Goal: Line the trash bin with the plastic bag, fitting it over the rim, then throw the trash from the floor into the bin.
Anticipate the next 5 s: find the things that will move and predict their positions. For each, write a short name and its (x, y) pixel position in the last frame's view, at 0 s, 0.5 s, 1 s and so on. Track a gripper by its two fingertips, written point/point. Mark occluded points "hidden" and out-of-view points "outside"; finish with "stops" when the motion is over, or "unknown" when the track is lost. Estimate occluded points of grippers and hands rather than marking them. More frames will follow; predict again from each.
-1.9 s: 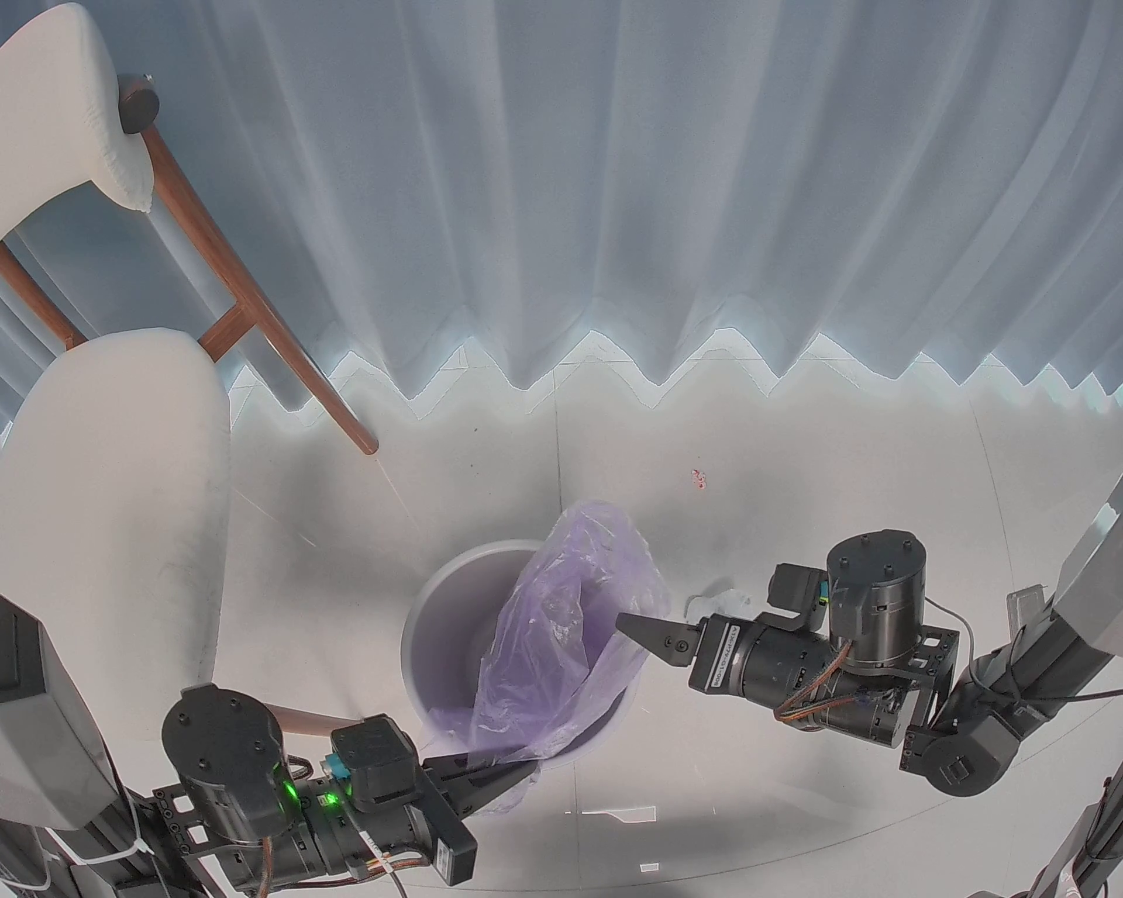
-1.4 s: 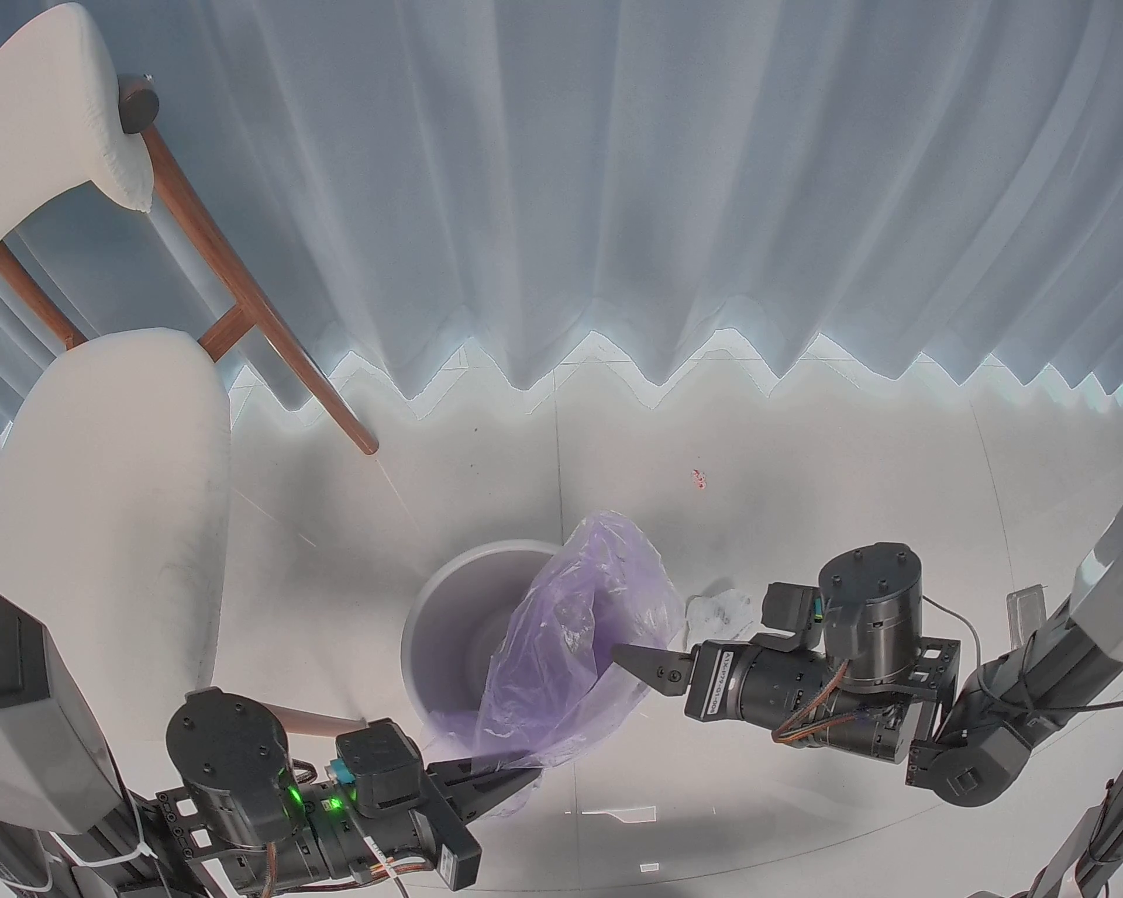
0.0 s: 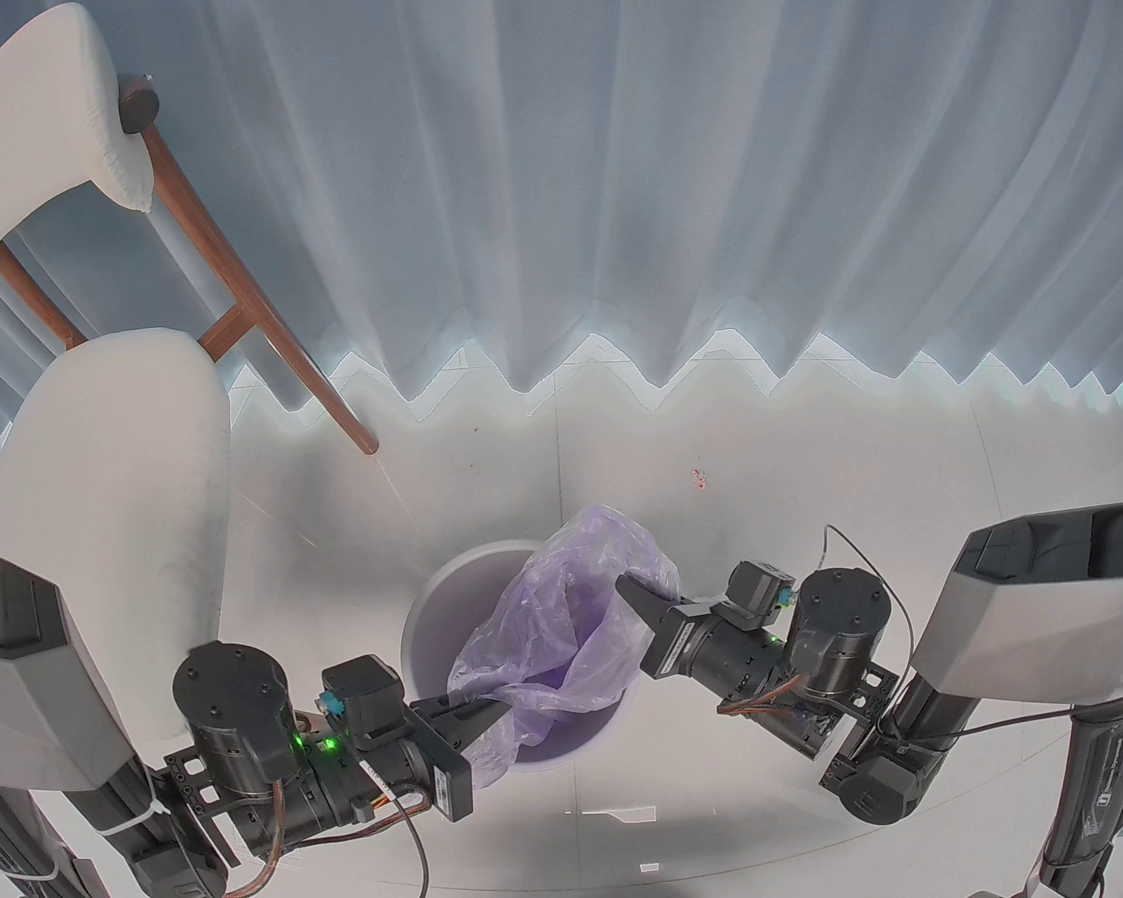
purple plastic bag: (563, 631) (570, 610) (572, 639) (576, 655) (581, 657) (589, 662) (596, 662) (594, 662) (593, 666) (590, 666) (576, 653)
robot's left gripper: (506, 690)/(511, 694) (473, 634)/(566, 686) (431, 548)/(529, 579) (423, 610)/(511, 644) (423, 696)/(497, 741) (441, 733)/(516, 779) (486, 754)/(567, 794) (489, 759)/(575, 791) (483, 741)/(568, 766) (517, 739)/(521, 740) (513, 615)/(517, 614)
robot's right gripper: (620, 588)/(625, 588) (647, 541)/(651, 541) (661, 571)/(665, 570) (664, 567)/(667, 566) (660, 575)/(663, 575) (659, 578)/(663, 577) (657, 583)/(661, 583) (657, 583)/(660, 583) (654, 585)/(658, 585) (654, 584)/(658, 583) (651, 558)/(655, 557)

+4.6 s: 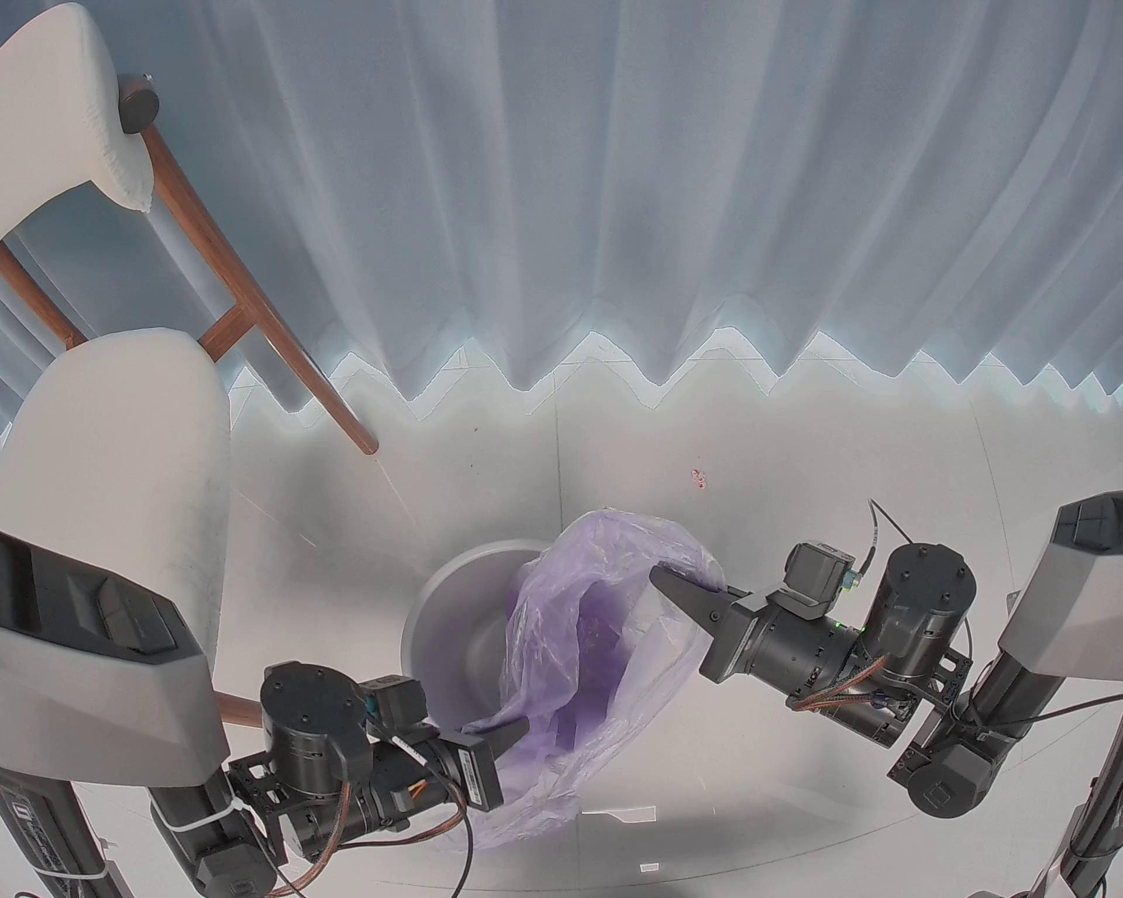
purple plastic bag: (590, 666) (573, 650) (565, 666) (557, 684) (549, 702) (550, 708) (544, 697) (537, 691) (535, 702) stops
robot's left gripper: (520, 723)/(524, 724) (508, 590)/(511, 589) (475, 575)/(478, 574) (471, 636)/(474, 635) (485, 703)/(487, 704) (478, 676)/(481, 676) (461, 642)/(464, 642) (454, 643)/(458, 642) (455, 654)/(458, 654) (455, 661)/(458, 661) (444, 661)/(447, 661)
robot's right gripper: (654, 582)/(658, 581) (650, 552)/(653, 552) (647, 557)/(651, 557) (635, 600)/(639, 600) (627, 630)/(630, 630) (629, 629)/(632, 629) (635, 607)/(638, 607) (643, 617)/(646, 617) (639, 647)/(642, 646) (634, 659)/(647, 659) (632, 611)/(687, 618)

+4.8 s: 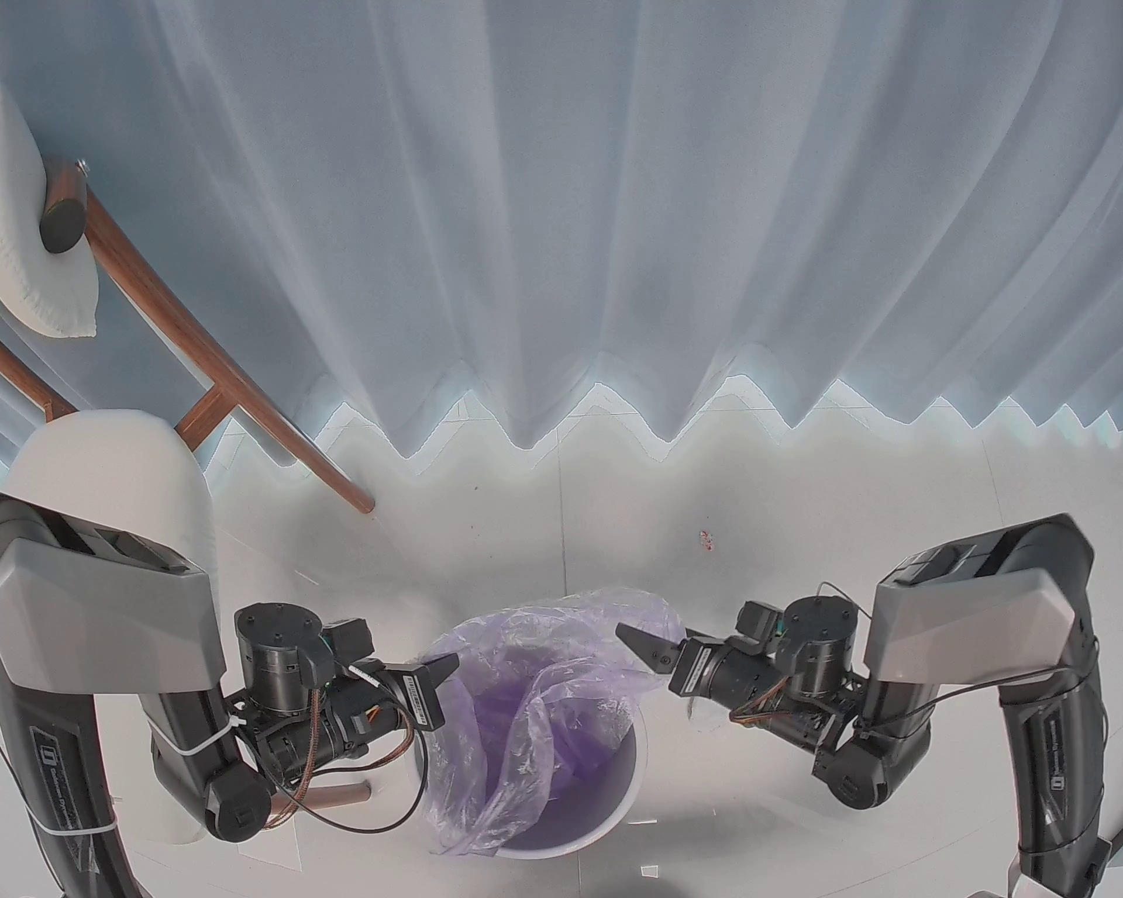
purple plastic bag: (533, 705) (530, 702) (537, 702) (541, 703) (541, 698) (538, 688) (536, 679) (535, 651) (534, 618) (541, 603) (555, 600)
robot's left gripper: (451, 662)/(455, 662) (439, 657)/(443, 657) (446, 654)/(450, 654) (456, 656)/(459, 657) (449, 655)/(453, 656) (408, 661)/(412, 662) (393, 673)/(398, 674) (409, 644)/(414, 645) (395, 617)/(400, 617) (392, 603)/(396, 603) (415, 627)/(419, 628)
robot's right gripper: (620, 635)/(679, 640) (631, 623)/(688, 627) (561, 711)/(629, 704) (515, 733)/(589, 736) (557, 741)/(562, 741) (611, 682)/(615, 682) (654, 601)/(658, 602) (642, 605)/(646, 606) (638, 605)/(641, 606) (652, 585)/(656, 586) (677, 578)/(680, 579)

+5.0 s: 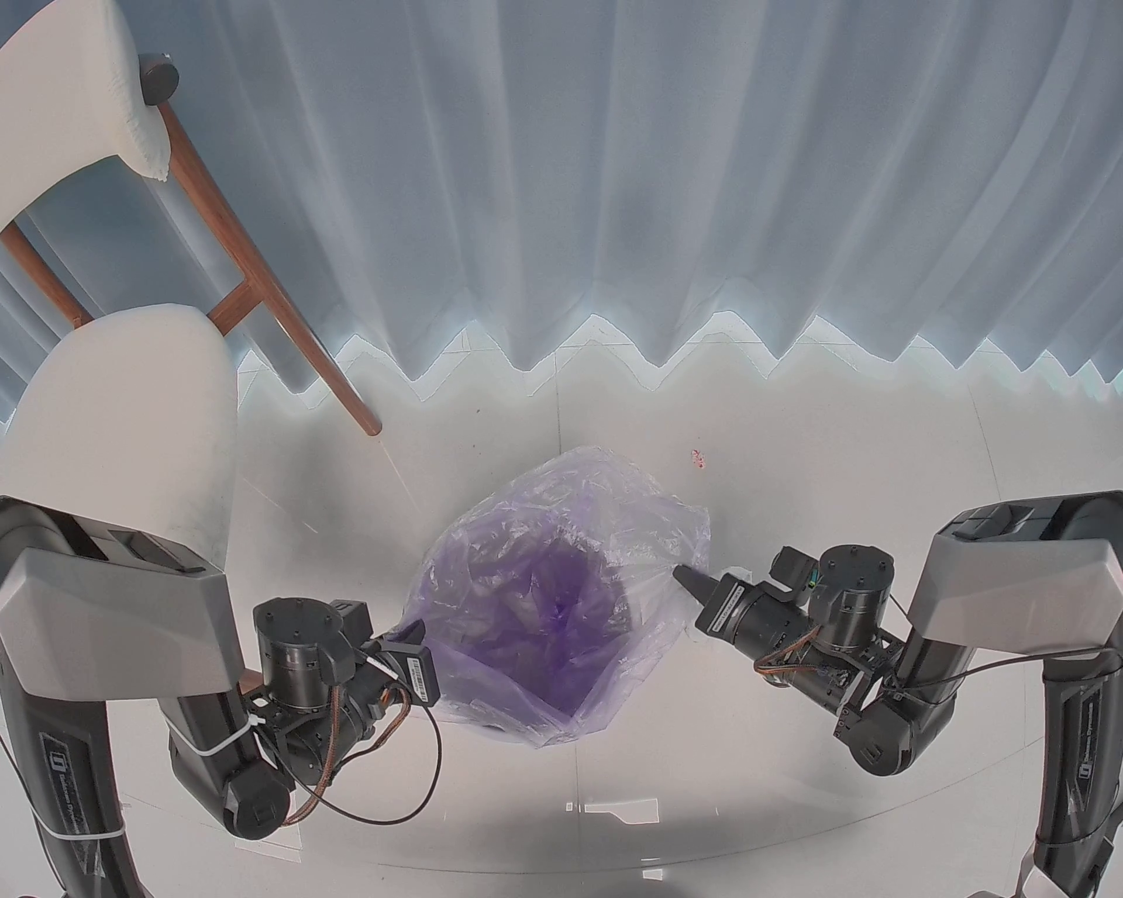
purple plastic bag: (555, 600) (556, 617) (544, 637) (547, 642) (548, 641) (549, 640) (553, 637) (543, 620) (540, 611) (534, 609) (529, 607)
robot's left gripper: (415, 627)/(419, 628) (424, 665)/(428, 666) (404, 686)/(408, 687) (408, 688)/(413, 689) (420, 663)/(425, 664) (409, 665)/(413, 665) (414, 658)/(419, 659) (368, 617)/(372, 618) (355, 617)/(359, 618) (358, 634)/(362, 634) (339, 643)/(374, 643)
robot's right gripper: (677, 578)/(680, 579) (667, 630)/(671, 631) (661, 670)/(664, 671) (656, 675)/(659, 676) (660, 671)/(664, 672) (632, 678)/(680, 683) (609, 687)/(666, 686) (607, 685)/(665, 681) (605, 694)/(664, 688) stops

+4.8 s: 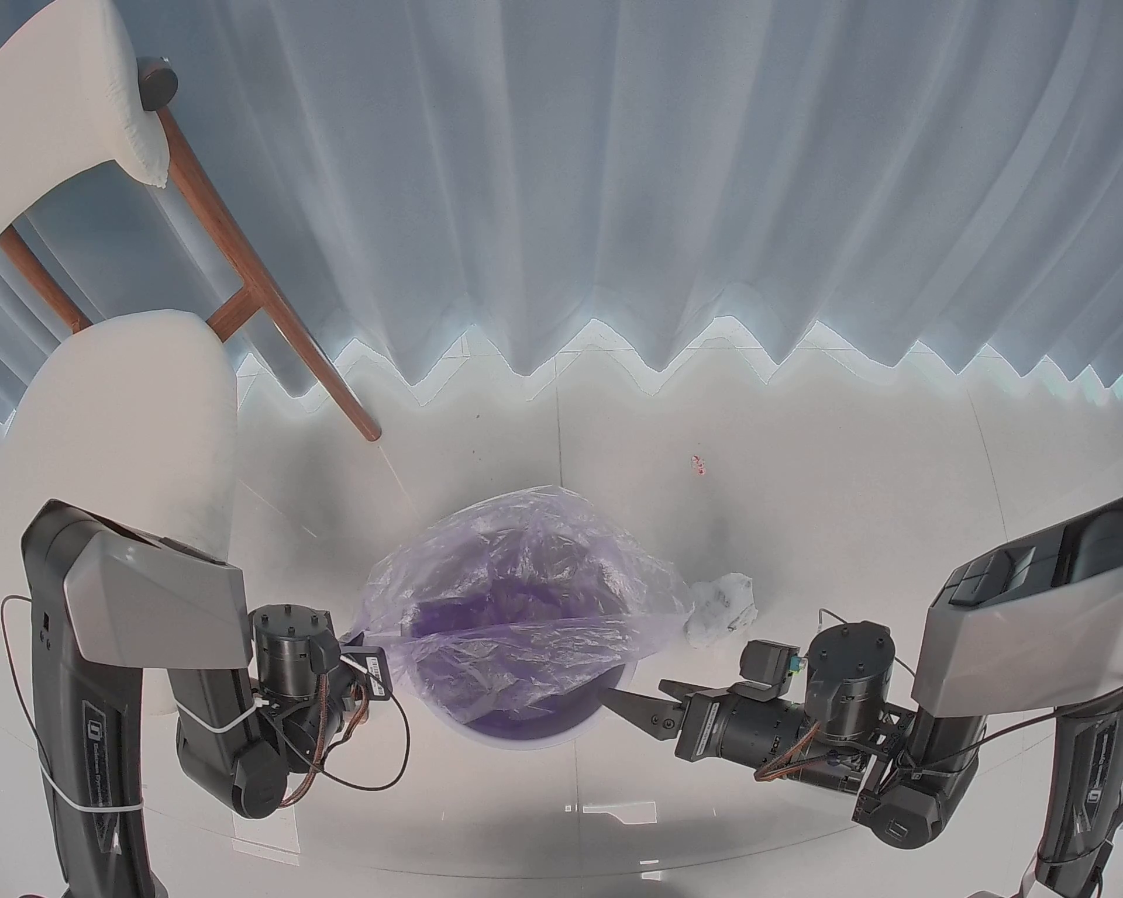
robot's left gripper: (355, 639)/(359, 639) (314, 616)/(397, 613) (294, 583)/(380, 577) (310, 545)/(400, 541) (390, 509)/(456, 482) (433, 533)/(483, 501) (426, 601)/(504, 639) (421, 647)/(482, 730) (427, 646)/(485, 712) (444, 665)/(501, 727) (453, 696)/(508, 759)
robot's right gripper: (603, 701)/(663, 695) (603, 704)/(663, 698) (603, 707)/(663, 701) (603, 706)/(663, 699) (603, 705)/(663, 698) (603, 706)/(663, 699) (609, 687)/(667, 681) (612, 674)/(670, 667) (602, 678)/(659, 662) (598, 682)/(656, 664) (591, 695)/(650, 676)

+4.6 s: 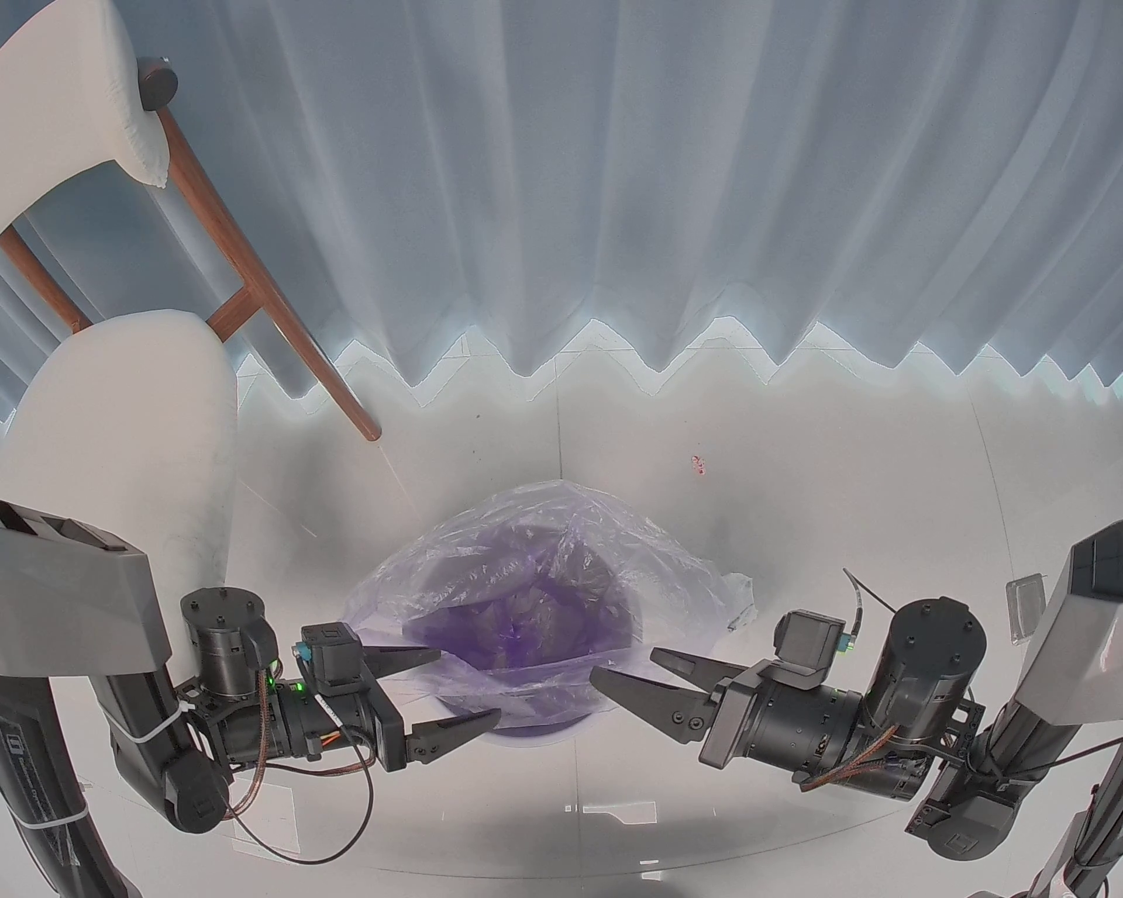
purple plastic bag: (539, 610) (538, 615) (538, 620) (537, 624) (539, 624) (539, 621) (539, 620) (538, 613) (528, 586) (521, 569) (517, 564)
robot's left gripper: (438, 656)/(495, 715) (451, 704)/(505, 768) (448, 772)/(451, 775) (447, 724)/(458, 738) (459, 588)/(515, 675) (508, 675)/(548, 774) (507, 687)/(545, 782) (528, 733)/(530, 738) (527, 723)/(529, 727) (514, 705)/(516, 710) (539, 730)/(541, 734)
robot's right gripper: (597, 685)/(655, 666) (589, 697)/(649, 679) (590, 692)/(652, 678) (588, 695)/(651, 680) (597, 671)/(657, 658) (601, 662)/(661, 651) (602, 663)/(661, 651) (601, 663)/(661, 652) (600, 666)/(660, 655) (606, 656)/(666, 647) (594, 642)/(659, 642)

